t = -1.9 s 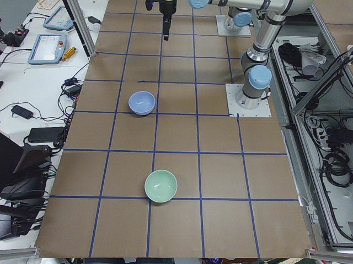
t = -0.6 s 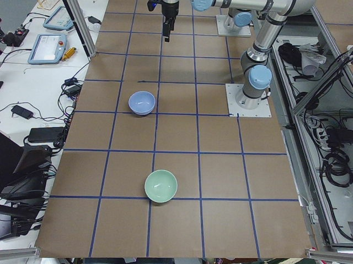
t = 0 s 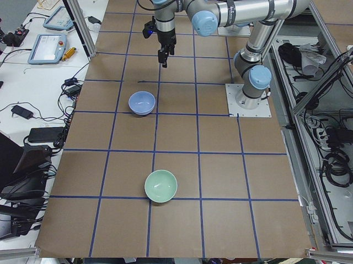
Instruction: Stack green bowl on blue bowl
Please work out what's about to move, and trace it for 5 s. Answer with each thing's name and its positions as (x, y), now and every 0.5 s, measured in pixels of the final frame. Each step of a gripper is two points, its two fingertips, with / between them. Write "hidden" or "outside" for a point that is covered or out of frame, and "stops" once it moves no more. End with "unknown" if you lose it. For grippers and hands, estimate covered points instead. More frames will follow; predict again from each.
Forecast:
robot's left gripper: (165, 67)/(172, 55) (162, 96)/(174, 85) (164, 135)/(180, 126) (171, 158)/(188, 151) (168, 173)/(186, 171) (166, 182)/(184, 181) (168, 183)/(186, 184) (170, 183)/(184, 184) (173, 184)/(181, 184) (176, 184)/(177, 184) (176, 184)/(177, 184)

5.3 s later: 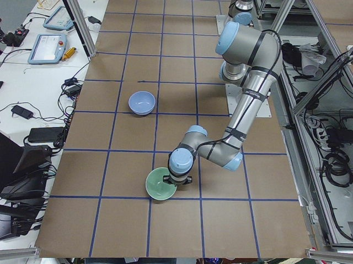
green bowl: (162, 184) (153, 170) (144, 157) (134, 144) (131, 109) (135, 95) (138, 93) (140, 96) (141, 100) stops
robot's left gripper: (176, 184)/(177, 184) (176, 184)/(177, 184) (170, 178)/(171, 178) (151, 148)/(152, 148) (145, 112)/(146, 112) (149, 96)/(149, 96) (153, 95)/(154, 95) (154, 98)/(155, 98) (150, 97)/(159, 98) (146, 92)/(162, 93) (149, 72)/(165, 69)

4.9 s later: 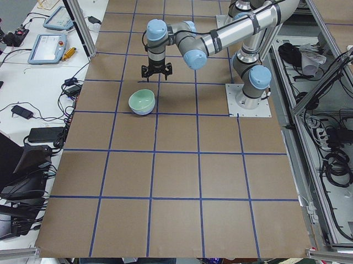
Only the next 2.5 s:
robot's left gripper: (149, 80)/(165, 78) (151, 58)/(166, 53) (154, 49)/(166, 40) (158, 49)/(165, 39) (163, 42)/(166, 31) (167, 40)/(170, 29)

